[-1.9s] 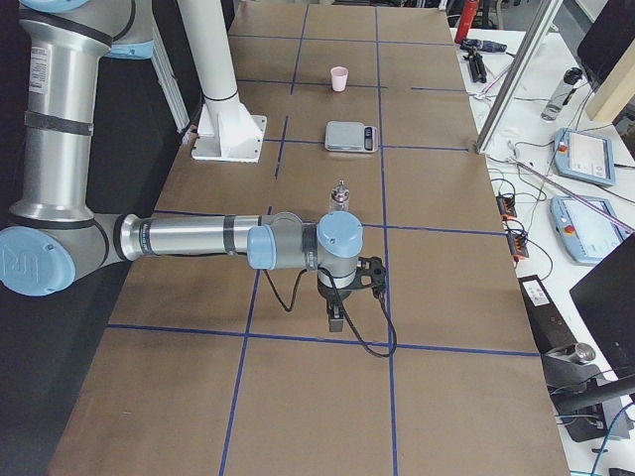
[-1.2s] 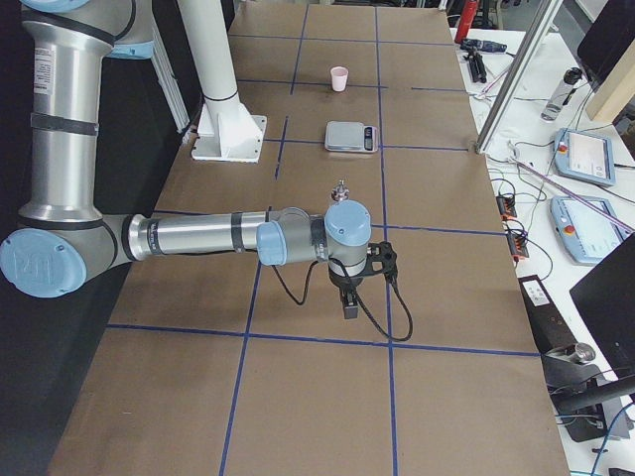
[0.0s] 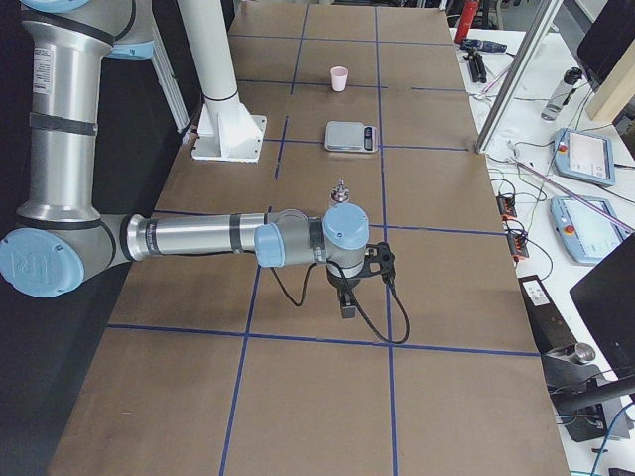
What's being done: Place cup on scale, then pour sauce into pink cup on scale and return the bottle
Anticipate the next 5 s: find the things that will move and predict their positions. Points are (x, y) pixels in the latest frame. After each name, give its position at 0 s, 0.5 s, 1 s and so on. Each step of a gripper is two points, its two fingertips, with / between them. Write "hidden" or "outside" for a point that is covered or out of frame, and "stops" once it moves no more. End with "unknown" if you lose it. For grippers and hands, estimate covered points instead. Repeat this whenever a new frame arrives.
robot's left gripper: outside outside outside/(364, 3) (369, 4)/(362, 11) (368, 6)/(362, 13) (363, 17)/(358, 24) (342, 54)/(340, 60) (336, 63)/(336, 69) (337, 67)/(337, 72) (338, 70)/(338, 70) (342, 72)/(342, 73)

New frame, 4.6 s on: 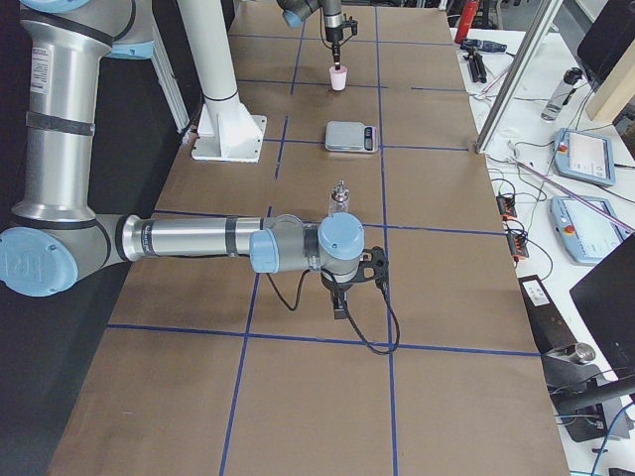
pink cup: (338, 78) (344, 90) (350, 102) (352, 112) (350, 118) stops
robot's left gripper: (338, 70)/(338, 70) (346, 76)/(346, 76) (350, 91)/(350, 91) (352, 103)/(352, 103) (349, 109)/(349, 109) (348, 110)/(348, 111) (348, 106)/(348, 112) (355, 69)/(351, 81) (360, 30)/(353, 40) outside/(365, 5) outside
robot's right gripper: (334, 277)/(338, 310) (333, 277)/(336, 311) (332, 276)/(336, 310) (332, 275)/(335, 309) (331, 275)/(335, 309) (331, 276)/(334, 309) (331, 277)/(334, 310) (333, 274)/(337, 308) (355, 247)/(358, 280) (357, 214)/(361, 247) (357, 178)/(361, 211)

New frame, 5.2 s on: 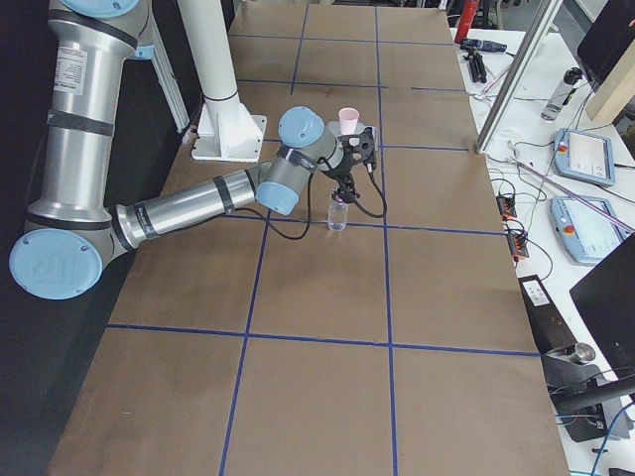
clear glass sauce bottle with metal spout: (338, 208) (338, 208) (338, 208) (338, 208) (338, 208) (338, 208) (338, 208) (338, 208) (338, 208) (340, 204) (343, 193)
robot's right gripper: (354, 166)/(357, 196) (345, 158)/(348, 183) (337, 173)/(338, 196) (336, 185)/(337, 206) (336, 191)/(337, 211) (337, 193)/(338, 213) (339, 202)/(340, 221) (340, 200)/(341, 220) (341, 203)/(342, 222) (344, 205)/(345, 219) (347, 192)/(349, 206)

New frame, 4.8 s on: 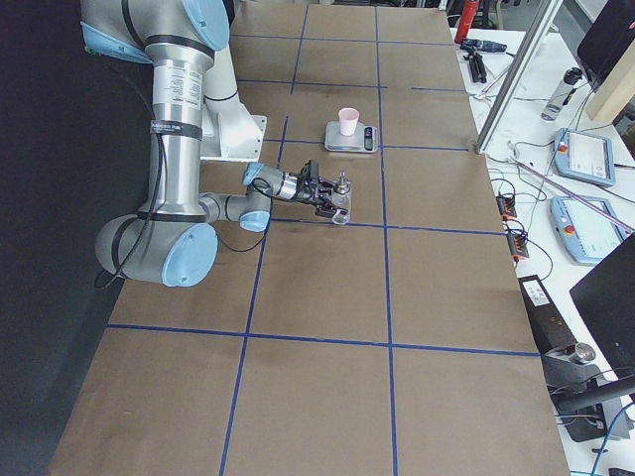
clear glass sauce bottle with metal spout: (341, 200) (345, 183) (349, 165) (352, 149) (354, 134) (356, 126) (357, 124) (360, 130) stops
robot's right gripper: (346, 198)/(347, 213) (349, 181)/(351, 193) (353, 157)/(357, 166) (356, 155)/(360, 164) (358, 140)/(363, 144) (358, 129)/(363, 127) (359, 135)/(364, 127) (361, 142)/(366, 134) (364, 143)/(368, 132) (366, 142)/(370, 129) (368, 140)/(371, 125)

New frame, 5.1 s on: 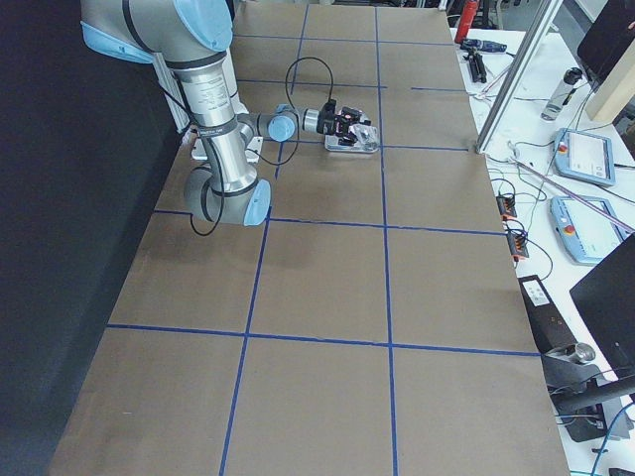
clear glass sauce bottle with metal spout: (363, 133) (363, 132) (363, 132) (363, 132) (363, 131) (361, 127) (359, 123) (358, 126) (358, 136) (357, 148) (355, 166)
robot's right gripper: (368, 140)/(371, 125) (368, 139)/(371, 124) (369, 139)/(371, 124) (369, 139)/(371, 124) (369, 139)/(371, 124) (367, 131)/(370, 117) (363, 131)/(367, 121) (359, 124)/(364, 122) (356, 124)/(361, 130) (362, 150)/(365, 160) (360, 175)/(363, 187)

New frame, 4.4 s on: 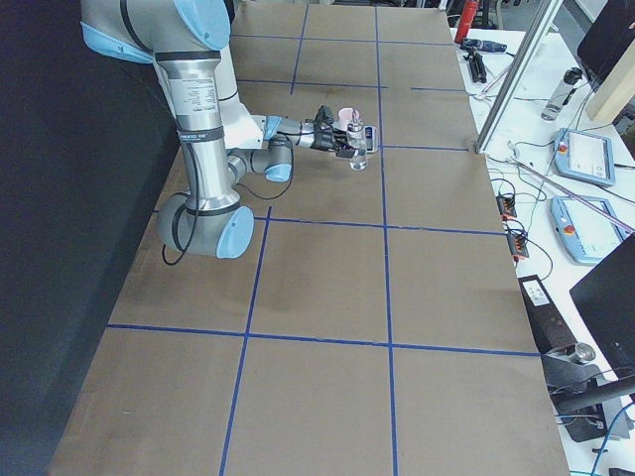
clear glass sauce bottle with metal spout: (357, 144) (356, 162) (354, 179) (353, 193) (351, 195) (350, 197) stops
robot's right gripper: (360, 142)/(364, 151) (361, 172)/(364, 183) (360, 185)/(362, 198) (357, 192)/(359, 205) (355, 195)/(357, 208) (354, 196)/(356, 209) (352, 194)/(355, 212) (354, 190)/(356, 209) (354, 179)/(356, 200) (349, 162)/(351, 182) (346, 167)/(348, 188)

